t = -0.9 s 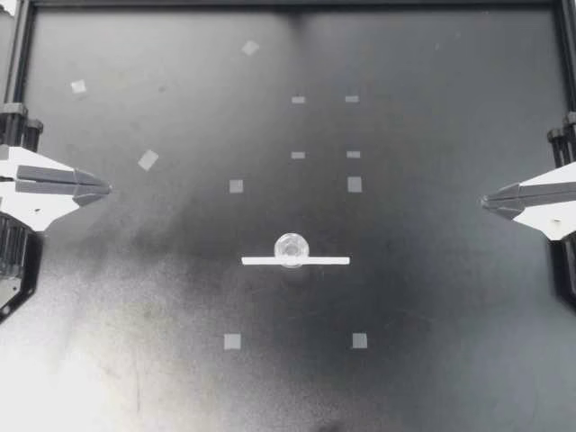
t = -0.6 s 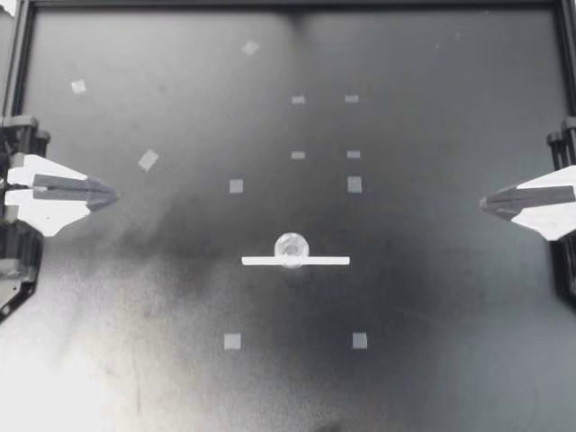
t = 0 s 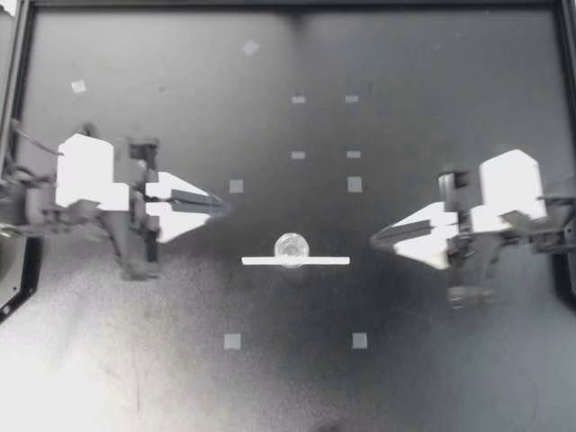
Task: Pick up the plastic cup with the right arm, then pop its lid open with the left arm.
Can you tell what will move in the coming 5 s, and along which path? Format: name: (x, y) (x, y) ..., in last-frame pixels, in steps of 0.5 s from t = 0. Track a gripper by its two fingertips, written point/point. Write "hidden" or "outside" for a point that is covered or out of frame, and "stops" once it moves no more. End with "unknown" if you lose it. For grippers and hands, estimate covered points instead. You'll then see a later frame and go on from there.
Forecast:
clear plastic cup: (292, 250) (292, 250) (292, 250) (292, 250) (291, 250) (297, 252) (299, 252) (309, 247) (331, 232) (316, 247) (310, 250)
clear plastic lid: (292, 249) (292, 249) (292, 249) (292, 249) (290, 249) (291, 250) (291, 250) (300, 246) (328, 229) (314, 246) (308, 249)
robot's left gripper: (210, 206)/(210, 209) (249, 232)/(249, 235) (257, 240)/(257, 242) (266, 242)/(266, 244) (269, 244)/(269, 247) (270, 247)/(270, 249) (271, 246)/(271, 249) (265, 242)/(265, 244) (256, 219)/(262, 245) (276, 235)/(270, 226) (277, 245)/(274, 238)
robot's right gripper: (382, 233)/(382, 229) (338, 269)/(342, 219) (316, 275)/(324, 226) (301, 274)/(310, 224) (295, 270)/(305, 221) (288, 272)/(298, 222) (295, 269)/(303, 228) (303, 261)/(308, 233) (333, 248)/(330, 214) (318, 264)/(314, 228) (307, 261)/(305, 234)

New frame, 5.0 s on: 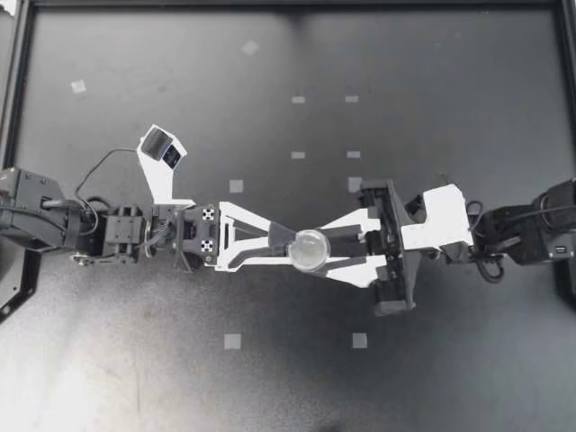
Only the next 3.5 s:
clear plastic cup: (310, 250) (325, 243) (350, 235) (362, 241) stops
clear plastic lid: (308, 249) (261, 307) (232, 342) stops
robot's left gripper: (277, 245)/(274, 238) (277, 239)/(271, 242) (262, 208)/(258, 272) stops
robot's right gripper: (307, 261)/(305, 234) (321, 264)/(318, 239) (353, 251)/(347, 223) (361, 258)/(354, 230) stops

